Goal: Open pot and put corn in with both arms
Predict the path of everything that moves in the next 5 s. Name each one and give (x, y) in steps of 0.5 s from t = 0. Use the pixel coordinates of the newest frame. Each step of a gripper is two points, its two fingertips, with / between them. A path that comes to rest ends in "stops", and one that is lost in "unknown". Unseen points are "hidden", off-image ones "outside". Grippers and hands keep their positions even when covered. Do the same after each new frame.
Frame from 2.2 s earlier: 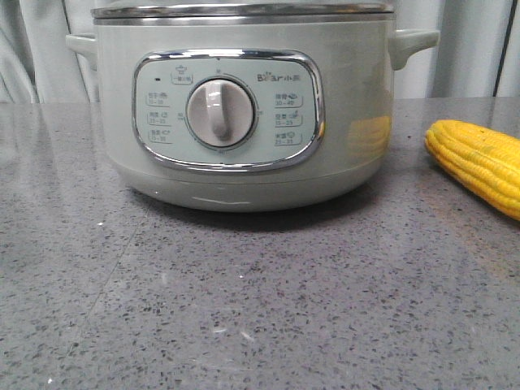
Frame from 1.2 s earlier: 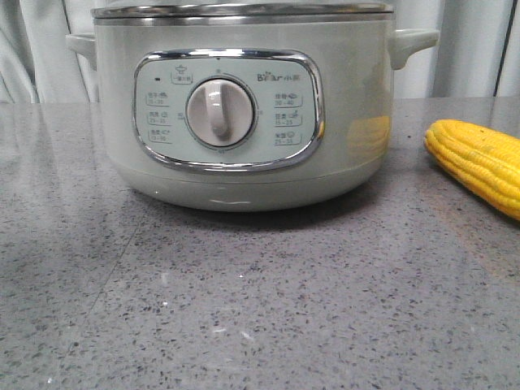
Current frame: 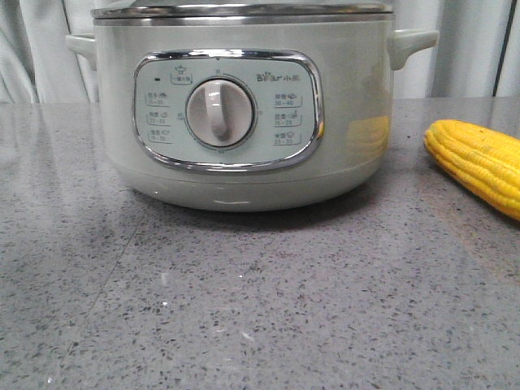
glass pot lid: (242, 8) (240, 7) (236, 7) hidden hidden hidden (11, 118) (19, 161) (23, 173) (23, 177) (23, 179)
left gripper: outside outside outside outside outside outside outside (2, 114)/(0, 112) (4, 118)/(0, 116) (7, 124)/(0, 122) (9, 127)/(0, 126)

